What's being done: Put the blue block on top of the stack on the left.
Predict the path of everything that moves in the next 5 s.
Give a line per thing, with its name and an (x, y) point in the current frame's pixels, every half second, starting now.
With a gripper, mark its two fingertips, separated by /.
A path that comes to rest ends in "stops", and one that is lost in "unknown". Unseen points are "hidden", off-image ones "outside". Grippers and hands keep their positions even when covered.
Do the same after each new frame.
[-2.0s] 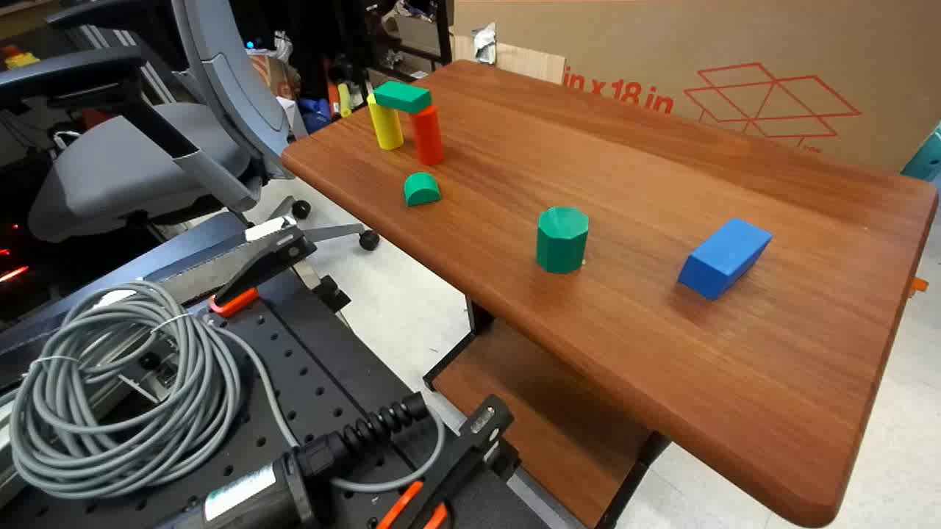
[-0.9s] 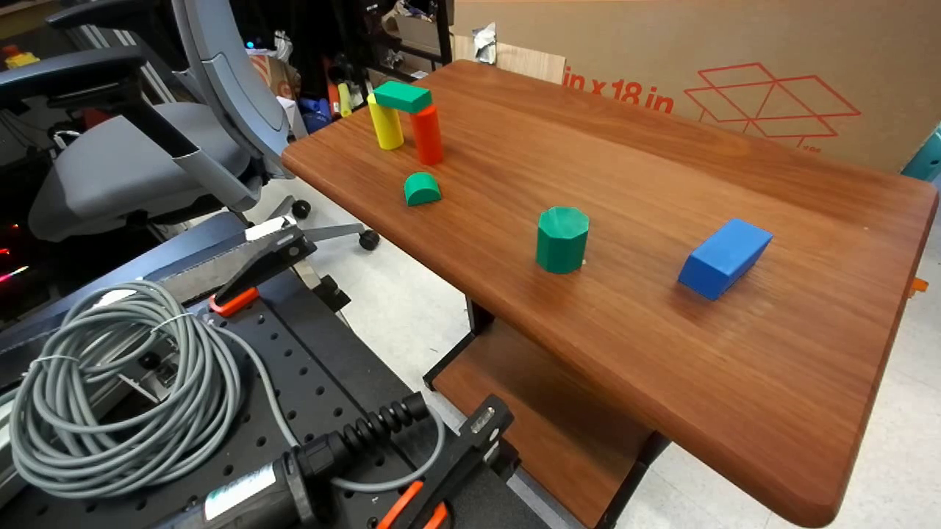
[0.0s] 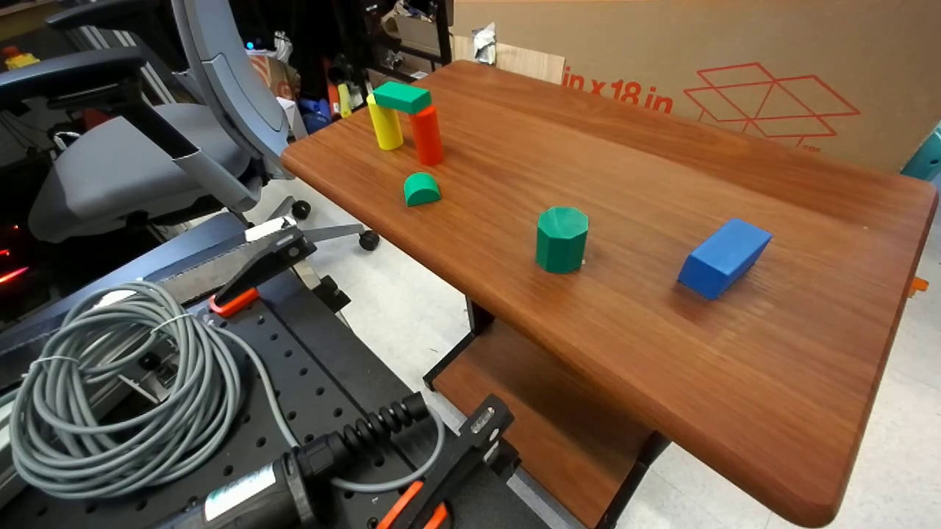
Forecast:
blue rectangular block: (725, 259) (725, 259) (725, 259) (725, 259) (725, 259) (725, 259) (725, 259) (726, 219) (688, 86) (610, 5) (498, 17)
black robot gripper: outside (675, 69)/(771, 40) (701, 144)/(799, 93) (715, 207)/(813, 143) (704, 245)/(800, 186) (693, 283)/(787, 228) (689, 292)/(763, 254) (685, 252)/(766, 224) (640, 107)/(738, 87) (563, 16)/(663, 13) (468, 28)/(536, 45)

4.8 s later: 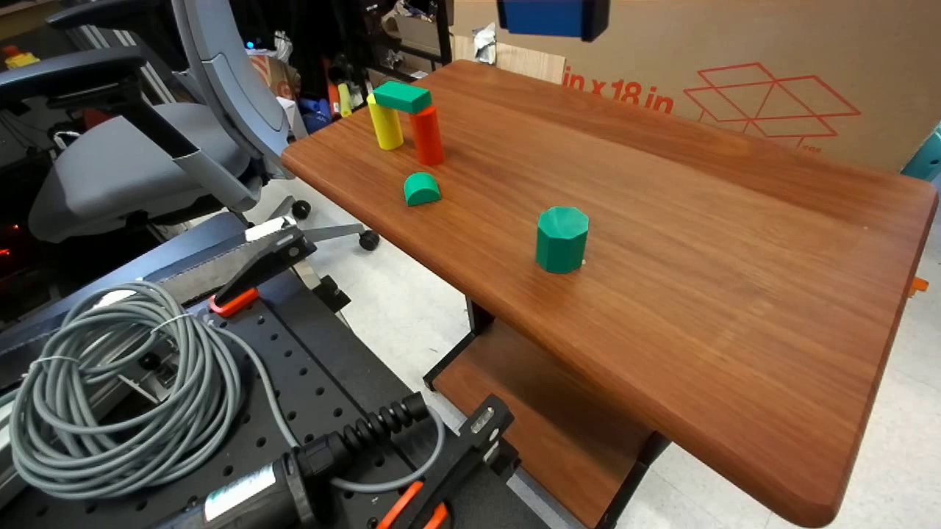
blue rectangular block: (544, 12) (430, 24) (378, 37) (368, 37) (390, 19) (409, 6) (399, 49) (393, 72) stops
black robot gripper: (504, 25)/(591, 37) (413, 33)/(453, 57) (368, 46)/(401, 65) (355, 46)/(392, 63) (368, 26)/(415, 37) (379, 15)/(439, 21) (370, 58)/(427, 68) (365, 79)/(418, 91) (364, 80)/(418, 91) (357, 78)/(420, 88) outside

